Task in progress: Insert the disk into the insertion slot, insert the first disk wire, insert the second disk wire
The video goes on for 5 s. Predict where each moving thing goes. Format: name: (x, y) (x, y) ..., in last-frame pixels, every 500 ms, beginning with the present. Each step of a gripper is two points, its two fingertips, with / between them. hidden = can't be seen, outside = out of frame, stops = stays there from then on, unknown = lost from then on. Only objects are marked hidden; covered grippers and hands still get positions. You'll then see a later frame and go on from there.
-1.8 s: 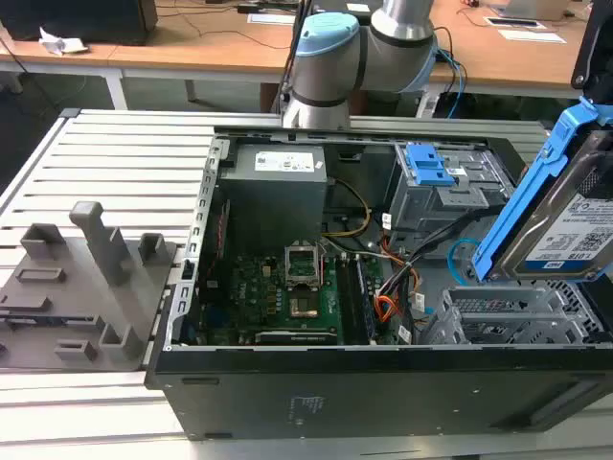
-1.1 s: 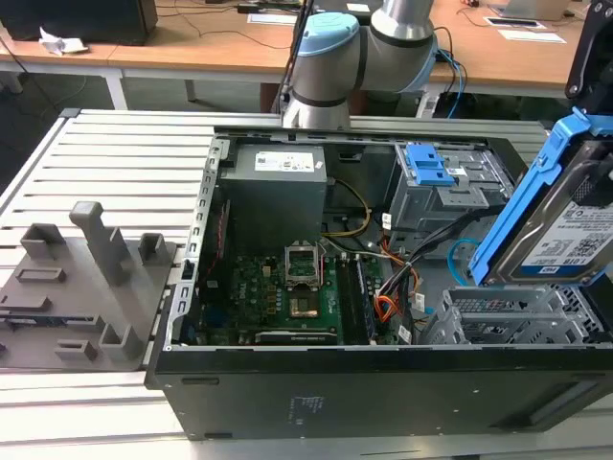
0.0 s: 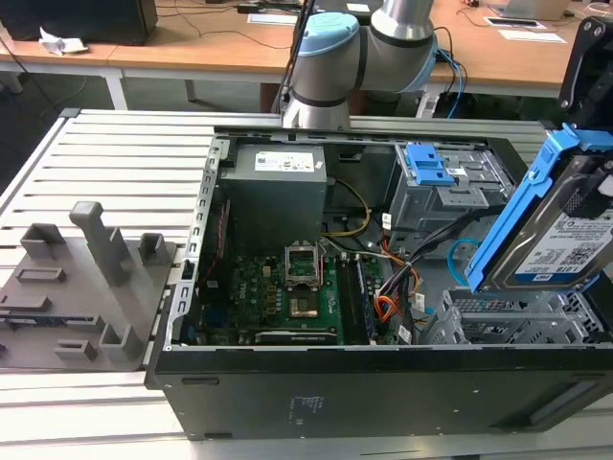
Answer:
hard disk in blue caddy: (567, 218) (564, 221) (561, 225) (558, 229) (555, 233) (551, 236) (548, 240) (544, 244) (540, 249) (533, 260) (518, 281)
gripper: (554, 185)/(572, 210) (550, 190)/(569, 215) (548, 193)/(566, 218) (545, 197)/(563, 222) (541, 203)/(558, 228) (535, 206)/(552, 230) (533, 210)/(549, 235) (531, 216)/(546, 240) (526, 223)/(540, 247) (522, 228)/(537, 252) (520, 231)/(534, 255)

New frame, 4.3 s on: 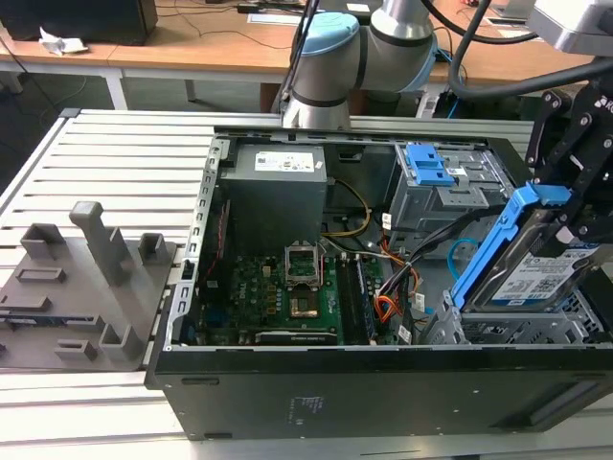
hard disk in blue caddy: (538, 252) (524, 273) (510, 293) (495, 314) (487, 326) stops
gripper: (524, 226)/(538, 250) (521, 230)/(535, 254) (520, 231)/(534, 255) (518, 227)/(537, 258) (516, 218)/(543, 265) (519, 229)/(535, 257) (526, 243)/(527, 244) (528, 243)/(528, 244) (534, 249)/(535, 249) (528, 258)/(528, 259) (523, 265)/(523, 266)

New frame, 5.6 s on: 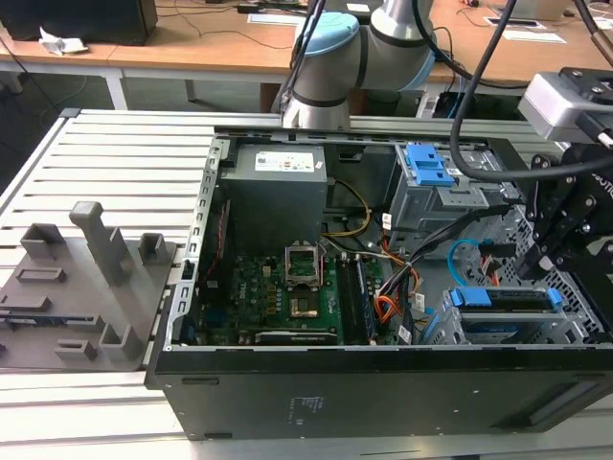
gripper: (524, 273)/(524, 274) (525, 279)/(525, 279) (523, 281)/(524, 282) (523, 281)/(524, 282) (523, 281)/(523, 281) (517, 270)/(517, 271) (503, 245)/(503, 245) (502, 243)/(503, 243) (499, 236)/(506, 250) (496, 232)/(506, 251) (491, 225)/(500, 243)

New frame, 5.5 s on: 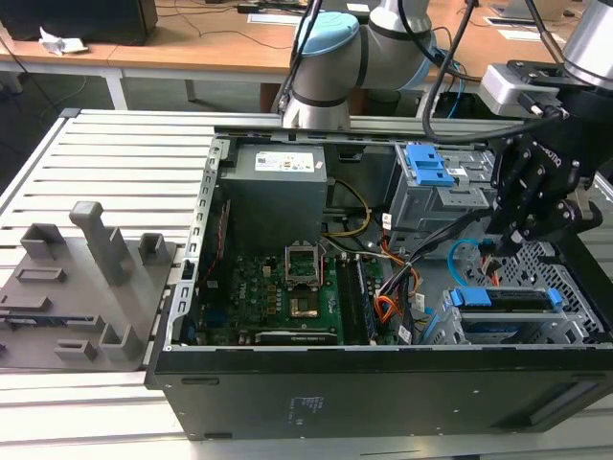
multicolored disk power cable with black connector: (493, 263) (492, 263) (490, 264) (493, 264) (495, 264) (495, 264) (497, 266) (499, 268) (501, 271) (503, 274) (505, 276)
gripper: (491, 234)/(501, 252) (491, 239)/(499, 254) (494, 244)/(496, 249) (495, 245)/(498, 249) (503, 244)/(506, 249) (504, 246)/(507, 250) (507, 252)/(510, 256) (510, 259)/(513, 264) (517, 272)/(519, 277) (519, 282)/(522, 287) (518, 280)/(521, 285)

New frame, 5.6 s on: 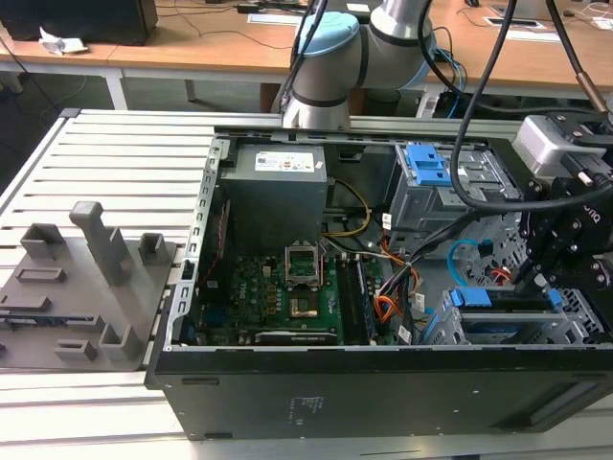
gripper: (519, 285)/(521, 290) (520, 287)/(522, 292) (520, 287)/(522, 292) (520, 282)/(526, 293) (529, 271)/(536, 282) (540, 258)/(547, 269) (540, 257)/(547, 269) (543, 261)/(545, 265) (544, 262)/(544, 263) (544, 262)/(544, 263) (539, 264)/(539, 265)

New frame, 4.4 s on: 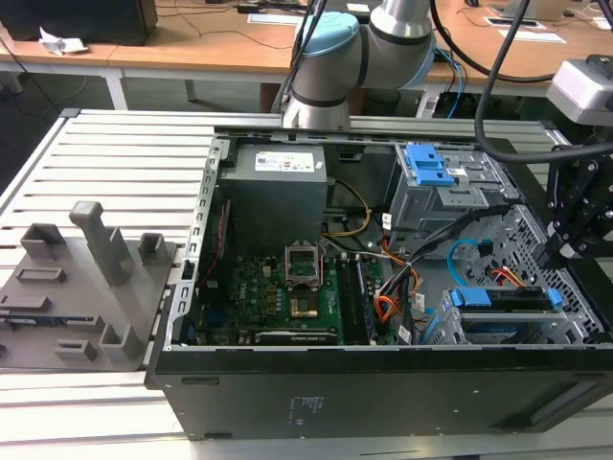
gripper: (544, 262)/(544, 263) (541, 263)/(541, 264) (525, 267)/(526, 267) (520, 267)/(520, 268) (520, 267)/(520, 268) (517, 264)/(522, 272) (509, 249)/(521, 270) (501, 234)/(512, 253) (500, 234)/(516, 254) (499, 236)/(520, 254) (480, 235)/(499, 252)

